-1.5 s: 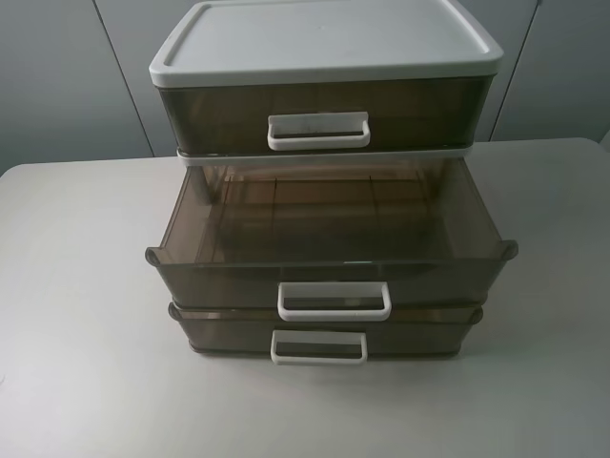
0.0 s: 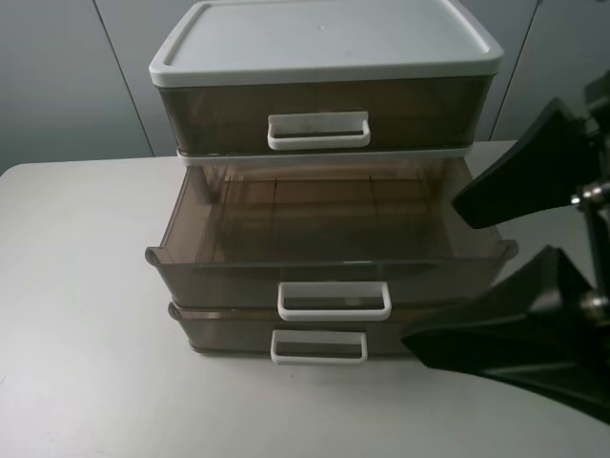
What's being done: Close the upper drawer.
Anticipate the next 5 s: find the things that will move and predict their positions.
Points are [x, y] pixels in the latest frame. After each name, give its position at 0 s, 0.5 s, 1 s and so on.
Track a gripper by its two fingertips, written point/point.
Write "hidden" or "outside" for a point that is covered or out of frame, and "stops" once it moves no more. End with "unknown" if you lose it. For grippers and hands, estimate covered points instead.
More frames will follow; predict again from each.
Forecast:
translucent brown drawer with white handle: [330, 233] [330, 233] [330, 233] [330, 233] [330, 233] [330, 233] [332, 214] [331, 204] [331, 191] [330, 181] [328, 177]
black robot gripper: [401, 339]/[453, 202] [343, 375]/[414, 267] [286, 411]/[376, 333] [275, 374]/[359, 328] [291, 362]/[364, 319] [306, 350]/[370, 311] [306, 308]/[370, 277] [293, 280]/[358, 258] [301, 254]/[364, 236] [307, 236]/[369, 219] [302, 225]/[364, 210]

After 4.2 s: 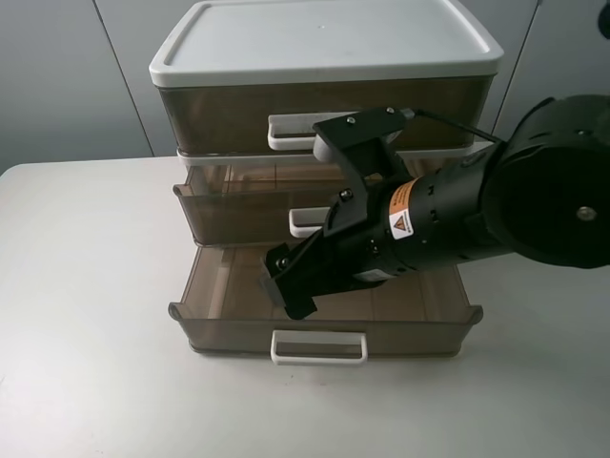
translucent brown drawer with white handle: [331, 184] [329, 179] [328, 175] [328, 173] [326, 167] stops
black robot gripper: [310, 242]/[372, 224] [305, 231]/[367, 216] [300, 220]/[362, 207] [294, 216]/[356, 205] [297, 218]/[356, 202] [299, 211]/[358, 195] [379, 205]/[438, 181] [463, 198]/[521, 168] [546, 191]/[603, 154] outside outside

